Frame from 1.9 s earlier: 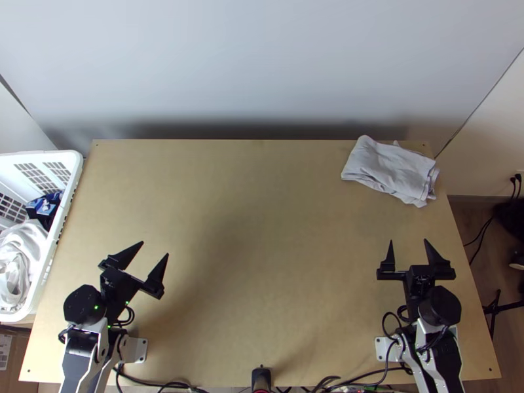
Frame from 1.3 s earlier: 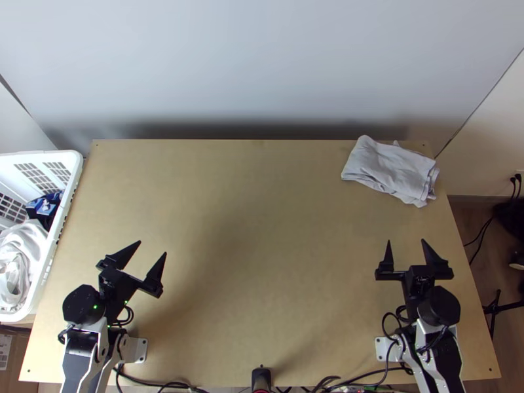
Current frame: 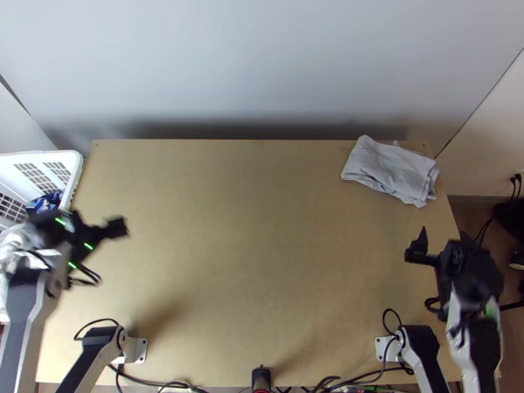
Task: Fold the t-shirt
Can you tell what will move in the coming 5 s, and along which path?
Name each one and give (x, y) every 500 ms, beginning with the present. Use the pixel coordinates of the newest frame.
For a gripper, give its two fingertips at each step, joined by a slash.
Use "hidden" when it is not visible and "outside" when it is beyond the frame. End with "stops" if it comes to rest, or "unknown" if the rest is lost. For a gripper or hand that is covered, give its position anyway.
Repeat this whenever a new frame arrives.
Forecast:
white t-shirt: (18, 264) (18, 264) (18, 264) (18, 264) (18, 264) (18, 261) (18, 258) (15, 249) (26, 211) (88, 187) (167, 211)
robot's left gripper: (95, 227)/(125, 218) (6, 224)/(38, 203) outside/(3, 242) outside/(2, 259) outside/(17, 260) outside/(17, 244) (14, 258)/(22, 253) (1, 229)/(3, 229) outside (71, 138)/(73, 139) (188, 181)/(190, 182)
robot's right gripper: (419, 226)/(460, 229) (417, 219)/(459, 220) (411, 223)/(455, 217) (400, 227)/(441, 217) (400, 236)/(440, 223) (404, 236)/(444, 224) (408, 230)/(449, 220) (411, 226)/(453, 218) (410, 230)/(451, 222) (407, 233)/(447, 225) (404, 237)/(444, 228)

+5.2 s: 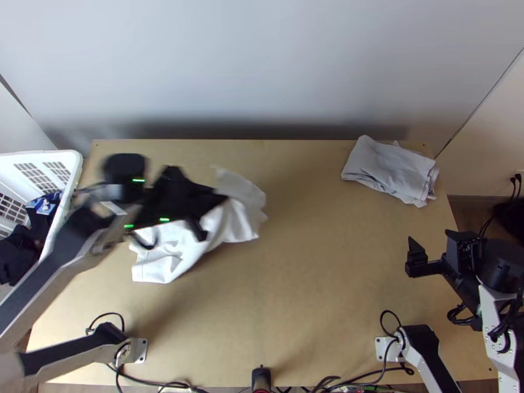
white t-shirt: (195, 228) (210, 235) (224, 242) (223, 243) (223, 243) (223, 243) (223, 243) (223, 243) (225, 243) (230, 239) (236, 236)
robot's left gripper: (227, 196)/(228, 198) (298, 235)/(298, 237) (302, 218)/(313, 244) (218, 188)/(235, 210) (184, 193)/(204, 216) (178, 196)/(198, 219) (167, 185)/(190, 205) (157, 182)/(183, 201) (139, 179)/(167, 197) (137, 180)/(165, 199) (138, 184)/(165, 204)
robot's right gripper: (404, 237)/(444, 229) (408, 235)/(449, 227) (401, 235)/(439, 228) (353, 252)/(381, 238) (312, 270)/(334, 249) (266, 296)/(277, 265) (246, 290)/(250, 256) (240, 267)/(244, 236) (248, 241)/(249, 238) (268, 208)/(269, 207) (304, 191)/(305, 190)

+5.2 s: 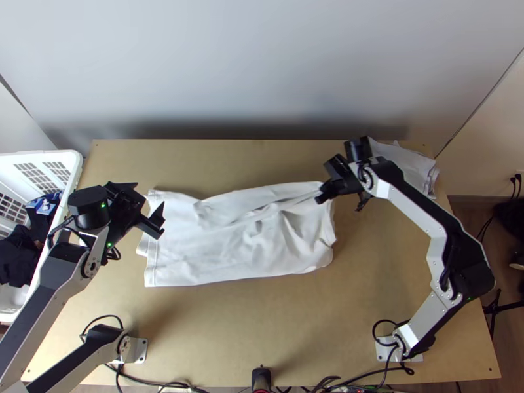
white t-shirt: (238, 235) (267, 226) (273, 223) (273, 224) (273, 224) (273, 224) (273, 224) (272, 224) (271, 224) (275, 226) (280, 228)
robot's left gripper: (138, 185)/(165, 205) (141, 190)/(167, 210) (149, 200)/(172, 220) (175, 223)/(194, 239) (173, 198)/(193, 212) (164, 167)/(185, 179) (178, 181)/(197, 192) (184, 188)/(198, 196) (188, 186)/(188, 186) (189, 194)/(189, 194) (197, 248)/(197, 248)
robot's right gripper: (318, 188)/(319, 188) (356, 187)/(356, 187) (358, 185)/(368, 183) (351, 174)/(379, 168) (349, 180)/(377, 170) (346, 192)/(374, 182) (346, 197)/(374, 187) (345, 195)/(373, 186) (346, 193)/(375, 184) stops

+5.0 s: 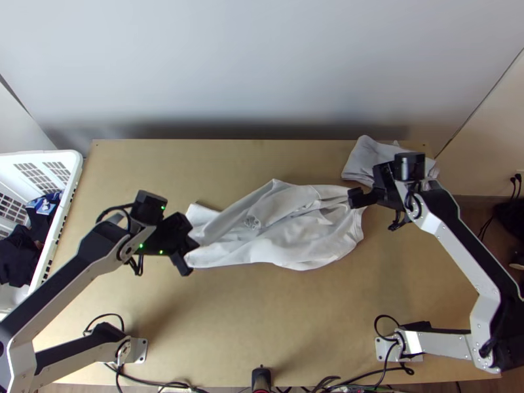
white t-shirt: (280, 228) (280, 230) (280, 230) (280, 229) (278, 223) (276, 217) (266, 212) (246, 206) (252, 236) (258, 262) (262, 270)
robot's left gripper: (197, 248)/(197, 248) (195, 260)/(195, 260) (194, 257)/(194, 257) (189, 254)/(189, 254) (181, 237)/(181, 237) (172, 192)/(172, 192) (142, 159)/(142, 159) (69, 146)/(69, 146) (30, 176)/(30, 176) (67, 209)/(67, 209) (90, 220)/(90, 220)
robot's right gripper: (343, 191)/(371, 183) (308, 200)/(331, 190) (299, 204)/(320, 195) (315, 193)/(316, 193) (337, 164)/(338, 164) (362, 159)/(363, 159) (404, 171)/(405, 171) (448, 183)/(450, 183) (483, 205)/(484, 204) (459, 225)/(460, 225) (425, 235)/(425, 235)

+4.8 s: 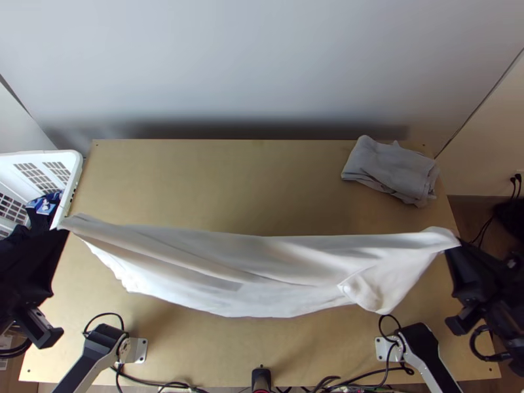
white t-shirt: (262, 269) (261, 269) (259, 258) (261, 279) (265, 289) (264, 280) (262, 267) (257, 256) (259, 245) (262, 235) (263, 231)
robot's left gripper: (76, 221)/(76, 221) (96, 215)/(96, 215) (45, 210)/(45, 210) (32, 242)/(32, 242) (59, 260)/(59, 260) (104, 219)/(104, 219) (135, 191)/(135, 191) (155, 181)/(155, 181) (166, 176)/(166, 176) (172, 169)/(172, 169) (177, 166)/(177, 166)
robot's right gripper: (441, 234)/(442, 233) (416, 238)/(417, 238) (457, 227)/(458, 226) (481, 235)/(481, 233) (469, 227)/(470, 226) (411, 218)/(412, 218) (366, 204)/(367, 203) (348, 184)/(348, 184) (347, 173)/(347, 173) (347, 166)/(348, 165) (341, 163)/(341, 163)

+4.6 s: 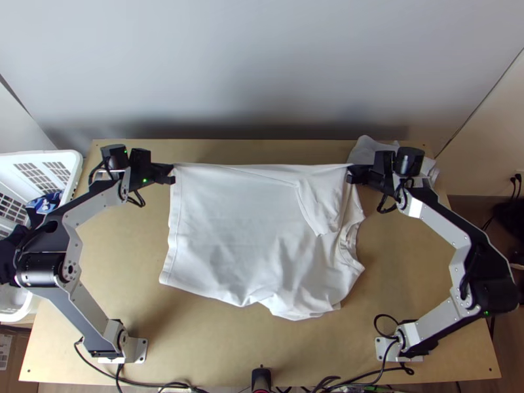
white t-shirt: (263, 233) (264, 230) (264, 228) (265, 224) (264, 220) (264, 215) (264, 211) (263, 208) (263, 215) (263, 223) (264, 228)
robot's left gripper: (173, 168)/(173, 168) (177, 165)/(177, 165) (177, 161)/(177, 161) (176, 163)/(176, 163) (175, 160)/(175, 160) (174, 152)/(174, 152) (171, 145)/(171, 145) (170, 145)/(170, 145) (168, 159)/(168, 159) (164, 177)/(164, 177) (165, 192)/(165, 192)
robot's right gripper: (346, 164)/(347, 164) (340, 163)/(340, 163) (338, 158)/(339, 158) (339, 155)/(340, 155) (342, 154)/(342, 154) (342, 149)/(342, 149) (344, 143)/(344, 143) (351, 144)/(351, 144) (354, 158)/(354, 158) (349, 174)/(350, 174) (348, 190)/(349, 190)

